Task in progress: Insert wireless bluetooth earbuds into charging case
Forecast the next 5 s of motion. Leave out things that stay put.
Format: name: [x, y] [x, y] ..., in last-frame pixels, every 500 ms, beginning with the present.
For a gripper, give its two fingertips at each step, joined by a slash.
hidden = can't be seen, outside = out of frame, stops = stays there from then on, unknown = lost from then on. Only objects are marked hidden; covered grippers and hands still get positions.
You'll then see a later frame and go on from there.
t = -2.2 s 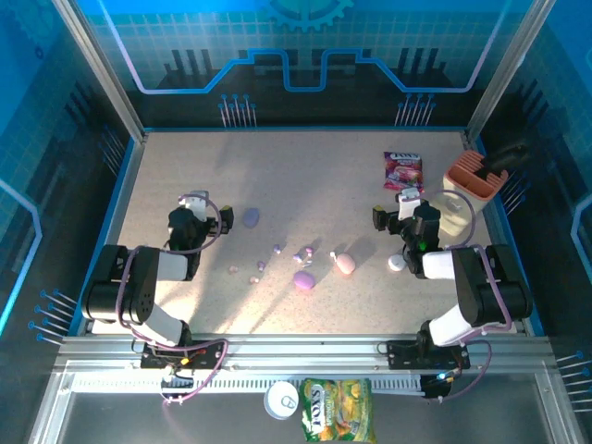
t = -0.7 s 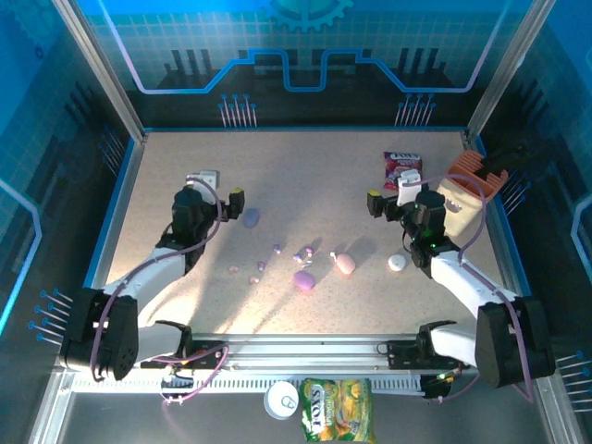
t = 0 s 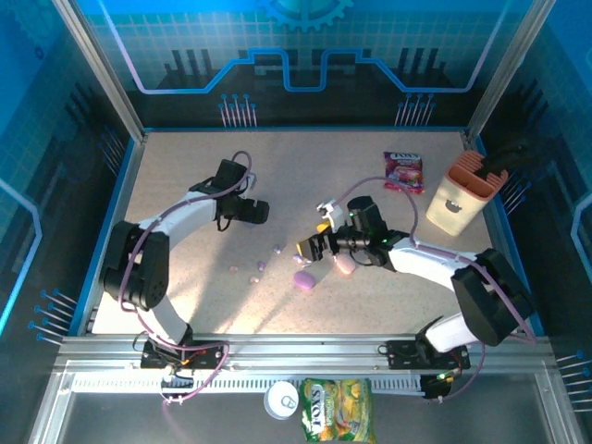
lavender charging case: [251, 217] hidden hidden [288, 218] [304, 227] [313, 232] [314, 233] [321, 224] [329, 213] [334, 206] [337, 205]
robot's left gripper: [233, 207]/[261, 214] [238, 214]/[259, 220] [244, 218]/[255, 221] [270, 212]/[279, 220] [305, 217]/[311, 229] [314, 225]/[317, 238] [313, 229]/[316, 243] [313, 223]/[319, 247] [315, 201]/[329, 229] [325, 191]/[336, 220] [333, 194]/[339, 218]
robot's right gripper: [299, 241]/[319, 228] [291, 241]/[310, 229] [294, 240]/[316, 231] [307, 232]/[329, 231] [318, 229]/[329, 234] [318, 230]/[325, 234] [318, 230]/[324, 233] [320, 227]/[323, 229] [339, 205]/[340, 208] [342, 203]/[341, 207] [347, 202]/[345, 206]

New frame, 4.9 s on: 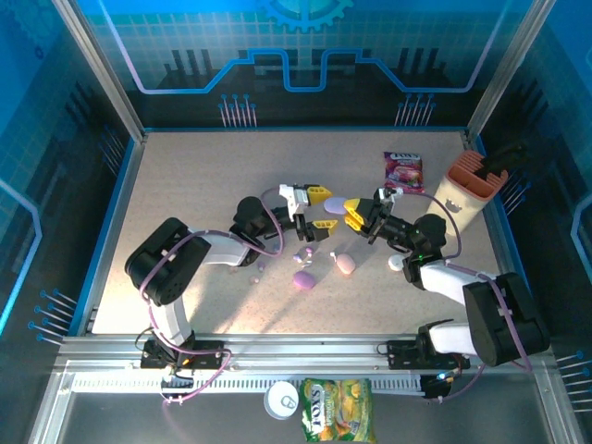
lavender charging case: [337, 205] [336, 205] [336, 204] [336, 205] [332, 210] [325, 217] [322, 219] [314, 216] [294, 202] [277, 192] [265, 191]
robot's left gripper: [332, 194]/[339, 219] [336, 196]/[340, 216] [337, 198]/[340, 215] [338, 201]/[340, 214] [334, 209]/[336, 221] [326, 215]/[328, 227] [324, 215]/[325, 228] [320, 220]/[322, 232] [301, 207]/[305, 219] [280, 193]/[285, 204] [266, 192]/[273, 203]
robot's right gripper: [346, 203]/[344, 207] [347, 201]/[345, 205] [345, 203]/[343, 206] [346, 202]/[343, 207] [354, 205]/[356, 213] [338, 226]/[355, 212] [327, 223]/[345, 207] [326, 211]/[346, 198] [333, 201]/[354, 191] [317, 225]/[333, 223] [287, 241]/[299, 237]

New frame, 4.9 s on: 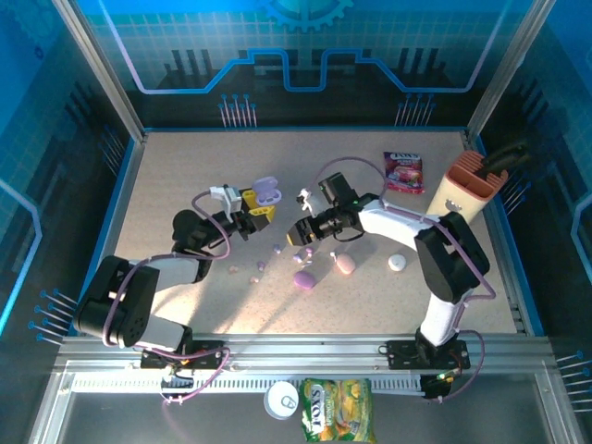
lavender charging case: [266, 191] [262, 190] [262, 190] [262, 189] [263, 188] [264, 188] [265, 189] [266, 191] [275, 196] [289, 202] [295, 203]
robot's left gripper: [268, 192]/[274, 203] [263, 190]/[270, 202] [264, 191]/[270, 202] [264, 191]/[271, 202] [265, 189]/[271, 200] [265, 190]/[271, 201] [266, 191]/[272, 202] [267, 192]/[274, 203] [275, 198]/[282, 209] [288, 203]/[294, 214] [294, 205]/[300, 216]
robot's right gripper: [290, 238]/[302, 233] [282, 255]/[293, 250] [284, 259]/[296, 253] [285, 260]/[296, 254] [291, 261]/[298, 257] [294, 262]/[299, 260] [297, 255]/[301, 254] [325, 229]/[328, 228] [346, 224]/[348, 224] [348, 219]/[351, 219] [342, 216]/[346, 215]

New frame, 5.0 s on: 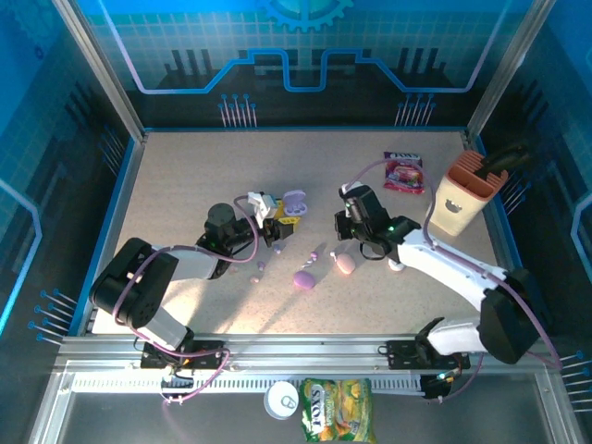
lavender charging case: [295, 203] [298, 215] [298, 217] [298, 219] [286, 213] [263, 199] [236, 183] stops
lavender earbud: hidden [306, 220] [303, 224] [299, 227] [287, 221] [266, 207] [241, 190] stops
robot's left gripper: [294, 205]/[300, 216] [298, 216]/[302, 227] [298, 222]/[301, 234] [297, 222]/[301, 234] [291, 218]/[295, 230] [261, 199]/[267, 209] [236, 185]/[245, 194] stops
robot's right gripper: [342, 215]/[345, 215] [312, 218]/[314, 216] [307, 218]/[308, 217] [300, 224]/[309, 215] [319, 220]/[331, 212] [300, 226]/[314, 223] [273, 244]/[283, 239] [273, 253]/[281, 247] [281, 251]/[285, 248] [310, 238]/[315, 236] [312, 243]/[320, 239]

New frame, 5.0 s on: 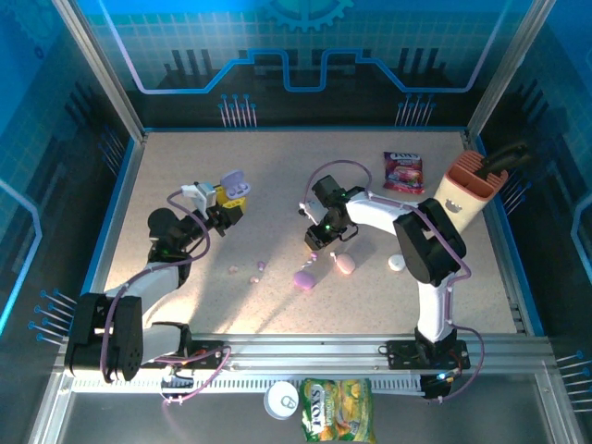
lavender charging case: [235, 185] [235, 185] [233, 181] [233, 181] [234, 181] [244, 184] [265, 189] [290, 196] [294, 199] stops
robot's left gripper: [236, 187]/[244, 196] [236, 187]/[244, 195] [234, 184]/[243, 192] [234, 184]/[243, 192] [234, 184]/[243, 192] [241, 185]/[249, 193] [270, 190]/[277, 198] [291, 198]/[297, 207] [297, 201]/[303, 211] stops
robot's right gripper: [312, 243]/[320, 238] [304, 235]/[319, 226] [304, 238]/[316, 231] [310, 238]/[318, 233] [312, 238]/[316, 235] [314, 233]/[319, 231] [305, 207]/[309, 206] [293, 200]/[297, 199] stops

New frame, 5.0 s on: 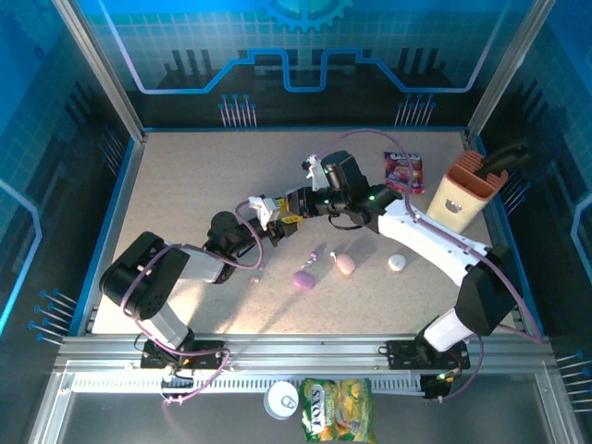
lavender charging case: [297, 202] [297, 201] [297, 202] [296, 203] [297, 202] [297, 198] [302, 200] [319, 213] [336, 225] stops
robot's left gripper: [296, 202]/[303, 212] [296, 202]/[302, 212] [296, 202]/[303, 212] [296, 203]/[302, 214] [295, 201]/[302, 211] [298, 196]/[304, 206] [293, 193]/[308, 216] [280, 202]/[299, 233] [276, 207]/[296, 233] [255, 200]/[282, 205] [246, 208]/[269, 201]
robot's right gripper: [289, 200]/[294, 200] [293, 199]/[302, 198] [295, 188]/[301, 186] [294, 185]/[299, 183] [307, 185]/[323, 188] [298, 197]/[304, 205] [302, 197]/[304, 200] [332, 212]/[335, 214] [334, 216]/[351, 225] [310, 250]/[330, 236] [302, 292]/[315, 271]

